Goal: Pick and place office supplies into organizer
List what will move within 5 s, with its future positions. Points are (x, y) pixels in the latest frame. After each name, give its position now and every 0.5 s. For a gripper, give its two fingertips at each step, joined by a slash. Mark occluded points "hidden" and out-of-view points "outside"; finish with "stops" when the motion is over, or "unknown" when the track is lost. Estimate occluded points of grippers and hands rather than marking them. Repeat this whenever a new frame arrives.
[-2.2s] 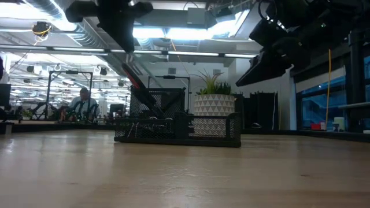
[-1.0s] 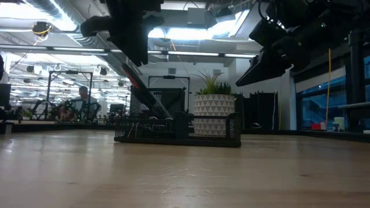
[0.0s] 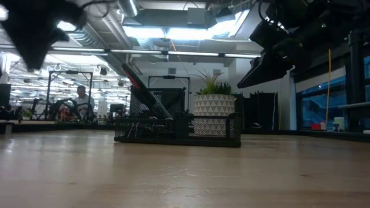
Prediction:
green sticky note pad: hidden hidden hidden hidden (30, 157) (61, 158) (82, 158) (86, 157) (85, 155) (91, 156) (96, 155)
robot's left gripper: (39, 67)/(34, 66) outside outside outside outside (65, 167)/(64, 167) (84, 161)/(84, 161) (86, 161)/(86, 161) (89, 160)/(89, 160) (90, 160)/(90, 160) (95, 159)/(95, 159)
robot's right gripper: (237, 87)/(234, 88) (232, 80)/(229, 81) (230, 78)/(228, 79) (240, 68)/(234, 71) (255, 45)/(242, 50) (241, 73)/(223, 72) (173, 110)/(158, 101) (135, 158)/(125, 140) (122, 142)/(116, 125) (112, 142)/(105, 124) (108, 148)/(102, 129)

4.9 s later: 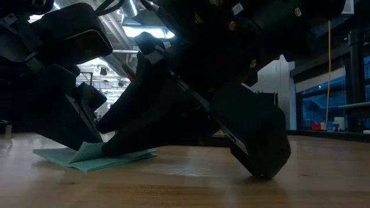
green sticky note pad: (95, 155) (97, 153) (102, 151) (103, 150) (156, 94) (196, 89) (209, 95) (214, 108) (213, 123) (211, 122) (210, 128)
robot's left gripper: (95, 159)/(95, 159) (95, 159)/(95, 159) (100, 153)/(100, 153) (112, 92)/(112, 91) (109, 47)/(109, 47) (121, 39)/(121, 39) (120, 40)/(120, 40) (119, 41)/(119, 41) (109, 53)/(109, 53) (108, 55)/(108, 55) (107, 55)/(107, 55)
robot's right gripper: (107, 147)/(101, 128) (107, 144)/(104, 136) (107, 142)/(107, 141) (110, 142)/(110, 141) (151, 73)/(151, 73) (189, 60)/(189, 60) (201, 81)/(201, 81) (203, 86)/(203, 86) (205, 115)/(206, 115) (202, 115)/(202, 114) (200, 114)/(202, 111)

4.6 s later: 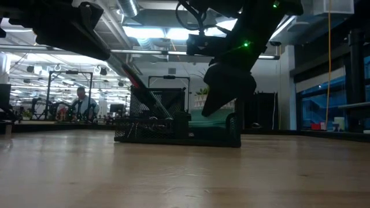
green sticky note pad: (211, 121) (210, 130) (209, 138) stops
robot's left gripper: (108, 55)/(108, 55) (105, 56)/(105, 56) (106, 46)/(106, 46) (131, 10)/(131, 10) (104, 4)/(104, 4) (94, 13)/(94, 13) (92, 27)/(92, 26) (95, 33)/(95, 32) (100, 48)/(99, 48) (100, 51)/(100, 51) (100, 51)/(100, 51)
robot's right gripper: (201, 115)/(202, 113) (196, 109)/(198, 106) (207, 89)/(207, 85) (198, 77)/(198, 76) (238, 47)/(235, 51) (267, 40)/(263, 45) (283, 40)/(278, 45) (293, 36)/(287, 41) (294, 36)/(288, 42) (292, 36)/(287, 42) (288, 47)/(283, 52)

